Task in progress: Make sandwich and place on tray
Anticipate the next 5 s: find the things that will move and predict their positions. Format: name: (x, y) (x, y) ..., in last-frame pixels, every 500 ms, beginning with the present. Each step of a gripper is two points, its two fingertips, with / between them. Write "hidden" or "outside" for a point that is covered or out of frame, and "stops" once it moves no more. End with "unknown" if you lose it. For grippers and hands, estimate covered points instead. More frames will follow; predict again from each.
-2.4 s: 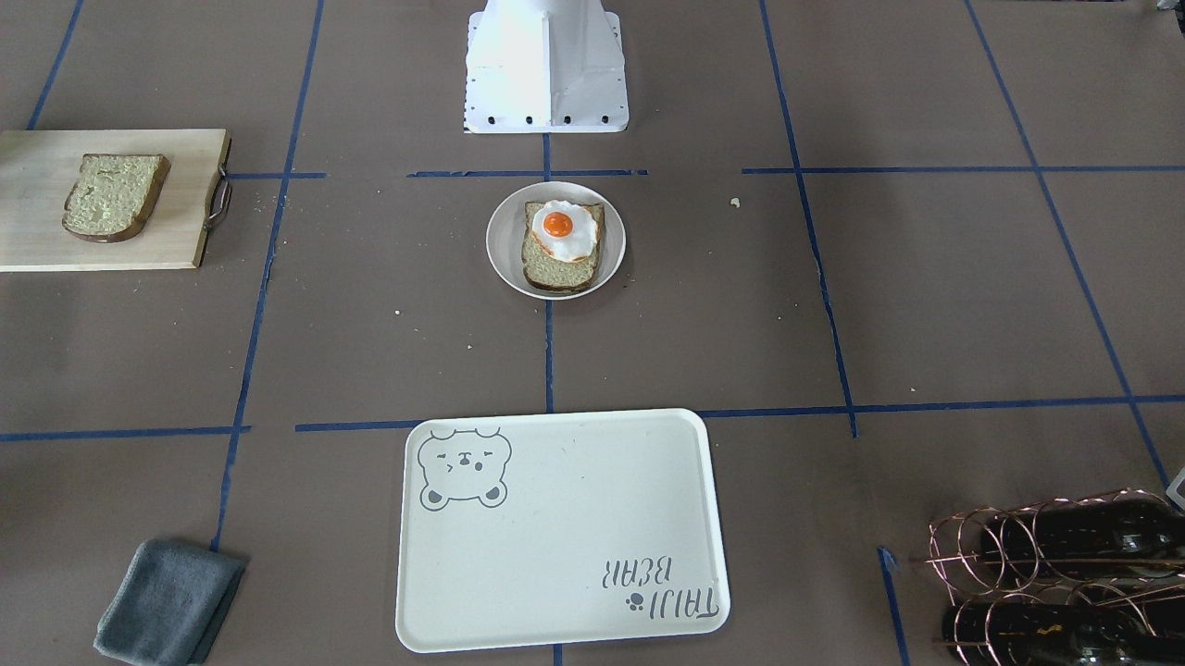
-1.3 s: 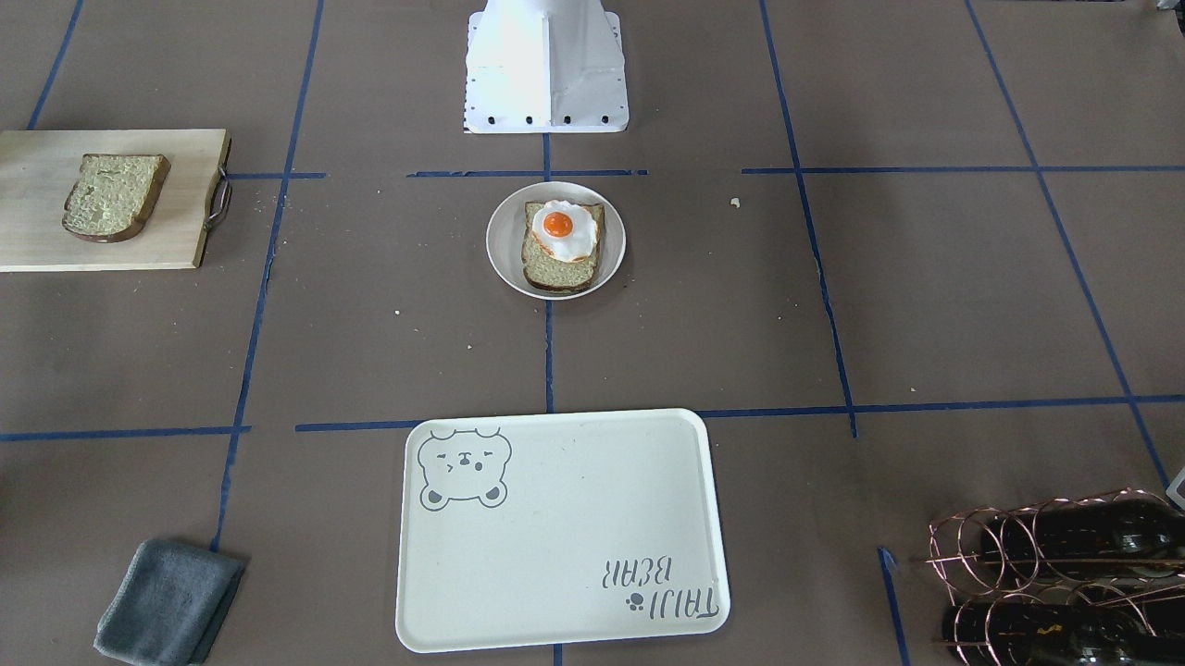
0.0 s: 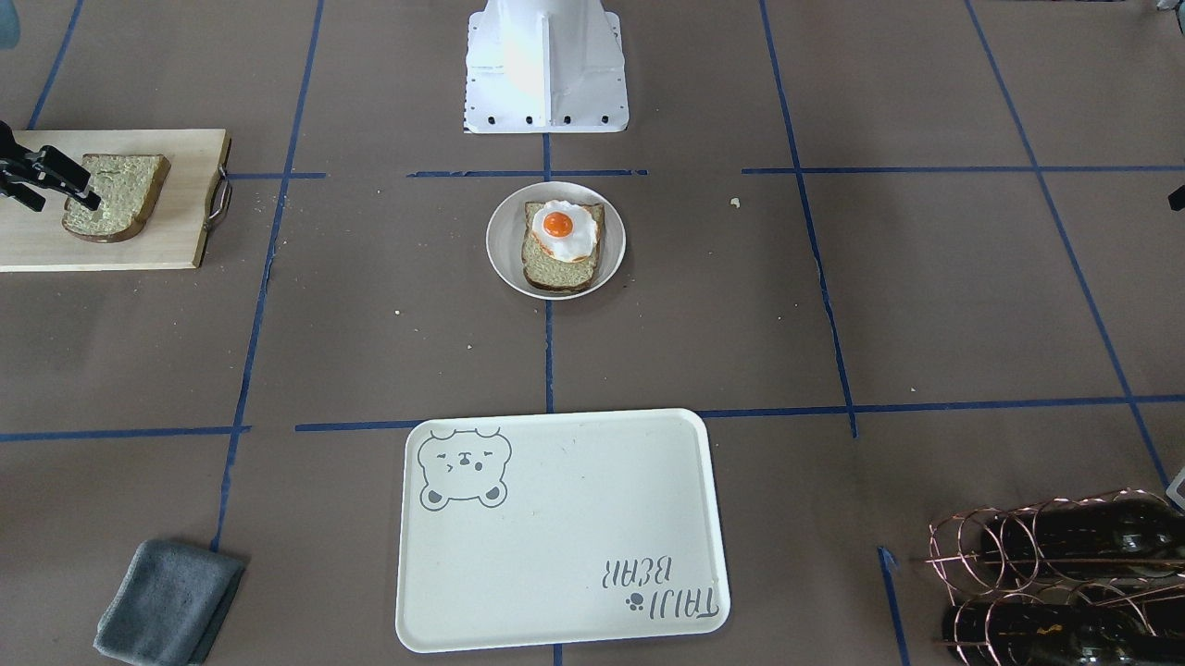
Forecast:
top bread slice: (115, 196) (115, 196) (115, 196) (125, 191) (142, 188) (172, 188) (214, 190) (334, 213) (427, 226) (488, 226) (548, 226)
robot's right gripper: (97, 207)/(46, 209) (97, 207)/(60, 208) (85, 201)/(71, 201) (80, 194)/(79, 194) (94, 184)/(93, 185) (116, 176)/(115, 177) (160, 176)/(160, 177) (257, 200)/(257, 200) (443, 223)/(443, 224) (522, 226)/(521, 226) (533, 223)/(532, 223)

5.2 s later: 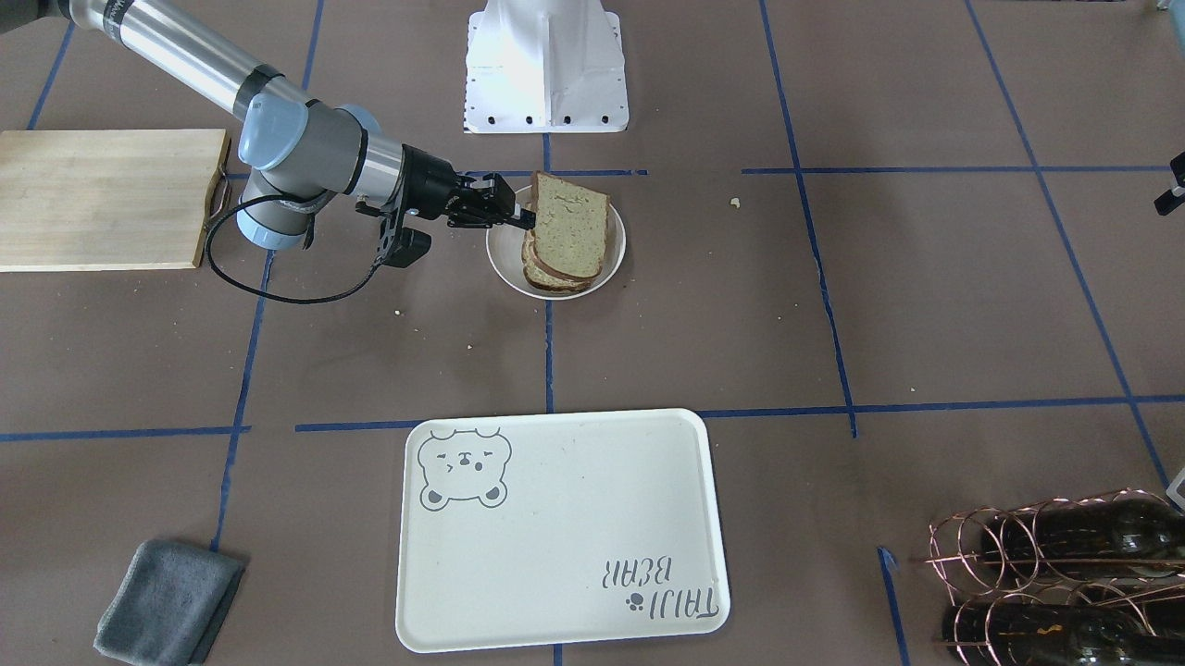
top bread slice: (568, 226) (564, 231) (560, 236) (557, 240) (557, 240) (557, 240) (557, 240) (557, 240) (557, 240) (550, 247) (530, 266)
round white plate: (556, 240) (556, 240) (556, 240) (556, 240) (556, 240) (556, 240) (556, 240) (556, 240) (556, 240) (548, 246) (527, 264)
bottom bread slice: (561, 246) (561, 246) (561, 246) (561, 246) (561, 246) (561, 246) (561, 246) (561, 246) (561, 246) (554, 252) (534, 270)
robot's left gripper: outside/(1163, 204) outside/(1163, 204) outside/(1144, 206) (1028, 233)/(974, 209) (774, 220)/(730, 207) (659, 221)/(630, 218) (637, 230)/(615, 228) (630, 236)/(607, 235) (627, 240)/(606, 239) (617, 235)/(600, 235) (603, 229)/(600, 229)
robot's right gripper: (532, 221)/(531, 222) (525, 222)/(523, 223) (519, 221)/(505, 230) (409, 237)/(378, 252) (245, 274)/(215, 282) (159, 286)/(116, 301) (123, 295)/(74, 315) (94, 311)/(33, 335) (48, 305)/outside (23, 295)/outside (21, 293)/outside

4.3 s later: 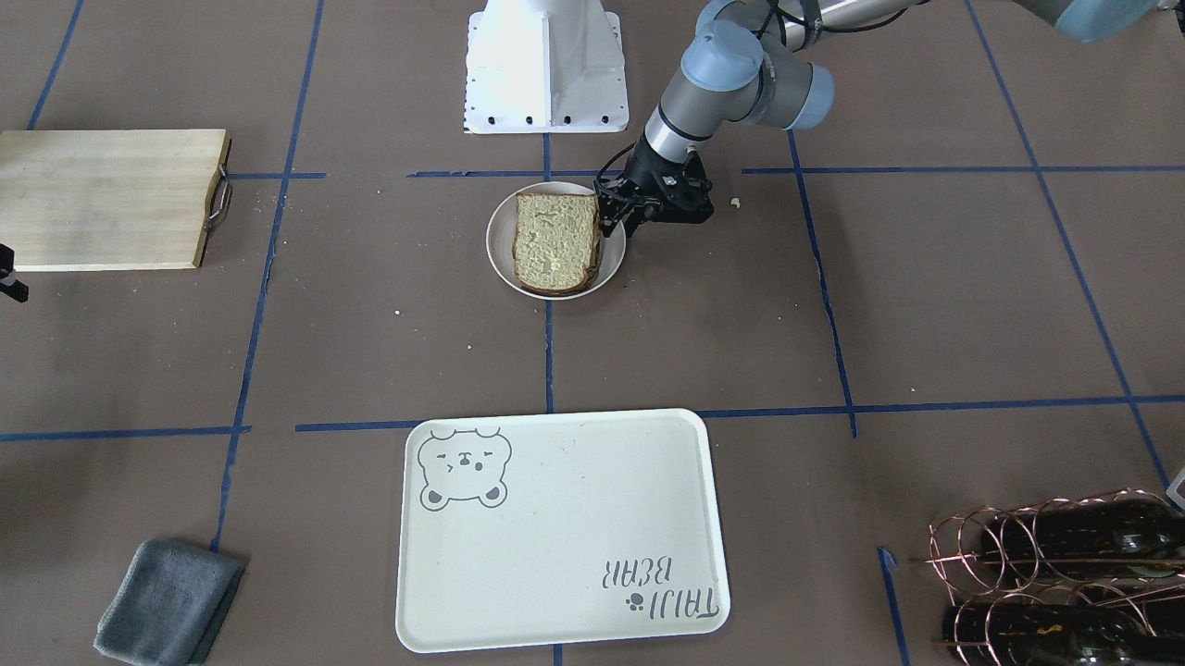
top bread slice: (557, 240) (537, 260) (516, 279) (496, 298) (510, 384) (528, 475) (533, 503) (528, 503) stops
round white plate: (556, 240) (534, 258) (513, 275) (492, 293) (508, 379) (526, 470) (532, 498) stops
bottom bread slice: (561, 246) (541, 264) (521, 282) (501, 300) (515, 384) (532, 474) (537, 501) stops
robot's left gripper: (620, 237)/(600, 236) (607, 233)/(605, 233) (582, 219)/(579, 219) (547, 259)/(545, 259) (544, 376)/(543, 378) (566, 433)/(564, 435) (569, 439)/(568, 441) (570, 440)/(569, 442) (571, 438)/(567, 441) (601, 408)/(571, 436) (711, 310)/(662, 324)
robot's right gripper: (25, 297)/outside (21, 293)/outside (21, 292)/outside (19, 285)/outside (17, 269)/outside (18, 266)/outside (19, 265)/outside (19, 265)/outside (18, 265)/outside (18, 265)/outside outside

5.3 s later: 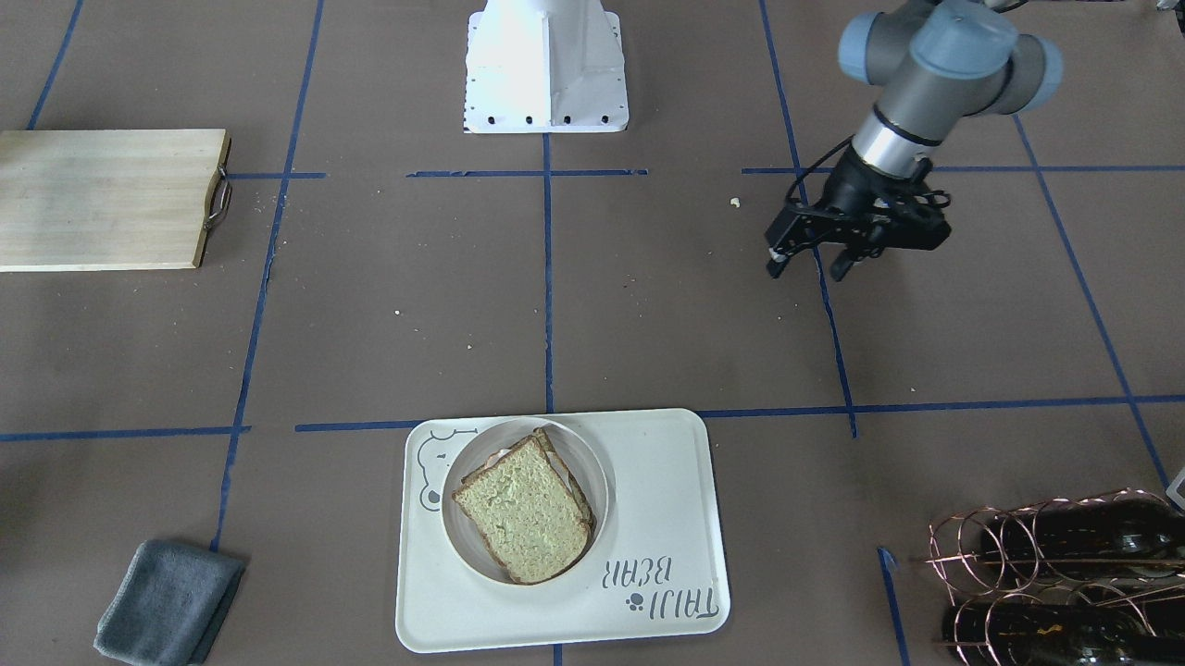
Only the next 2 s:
robot's left gripper: (839, 278)/(781, 274) (1147, 255)/(1068, 237) outside outside outside/(1181, 192)

